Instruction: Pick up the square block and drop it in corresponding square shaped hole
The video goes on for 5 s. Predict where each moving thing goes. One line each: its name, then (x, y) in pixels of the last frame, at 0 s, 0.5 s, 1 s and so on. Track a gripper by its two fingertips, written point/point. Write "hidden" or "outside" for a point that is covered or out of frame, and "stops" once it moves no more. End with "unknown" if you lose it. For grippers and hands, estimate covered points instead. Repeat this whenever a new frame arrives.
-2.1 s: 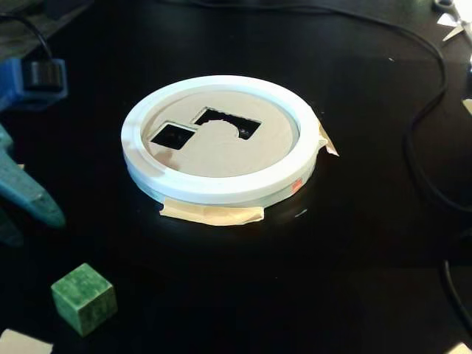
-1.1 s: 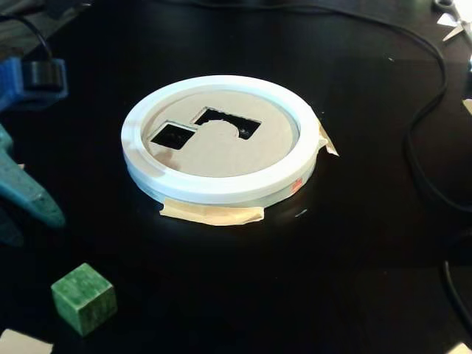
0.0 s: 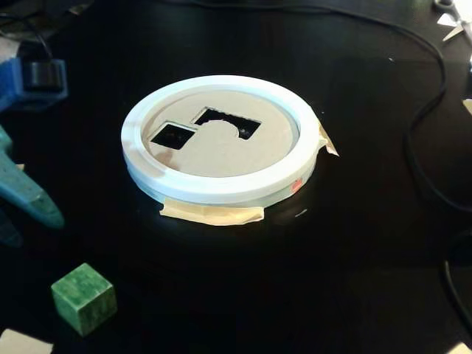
green cube block: (84, 299) (84, 299) (84, 299) (84, 299) (84, 299) (80, 294) (64, 278) (68, 237) (110, 121) (153, 87) (157, 101)
gripper: (32, 245)/outside (42, 213)/outside (50, 184)/outside (45, 221)/outside (45, 236)/outside (49, 248)/outside (49, 249)/(20, 267) (38, 225)/(11, 241) (95, 101)/(76, 117) (141, 82)/(131, 98) (140, 102)/(132, 117)

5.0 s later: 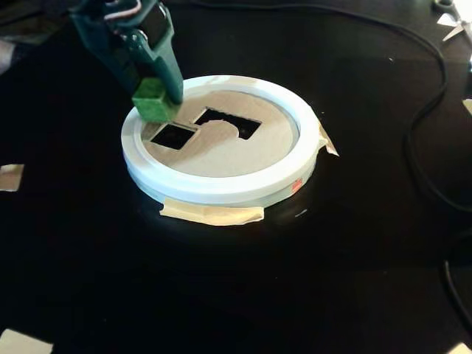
green cube block: (157, 101) (164, 119) (175, 119) (176, 125) (174, 130) (174, 130) (175, 130) (176, 129) (174, 135) stops
gripper: (140, 102)/(132, 117) (145, 118)/(136, 133) (158, 118)/(150, 133) (154, 118)/(136, 151) (135, 111)/(117, 145) (144, 116)/(124, 151) (161, 120)/(141, 157) (167, 126)/(151, 163) (163, 128)/(148, 164) (114, 101)/(91, 139) (95, 166)/(57, 220)

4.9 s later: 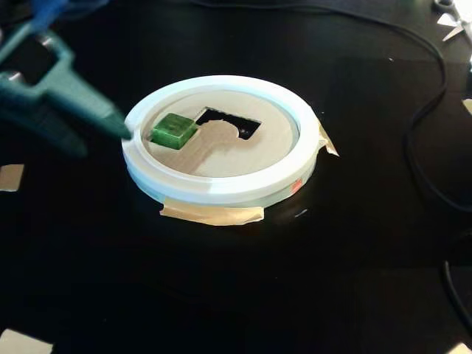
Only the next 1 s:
gripper: (90, 158)/(52, 209) (83, 234)/(31, 290) (83, 238)/(33, 294)

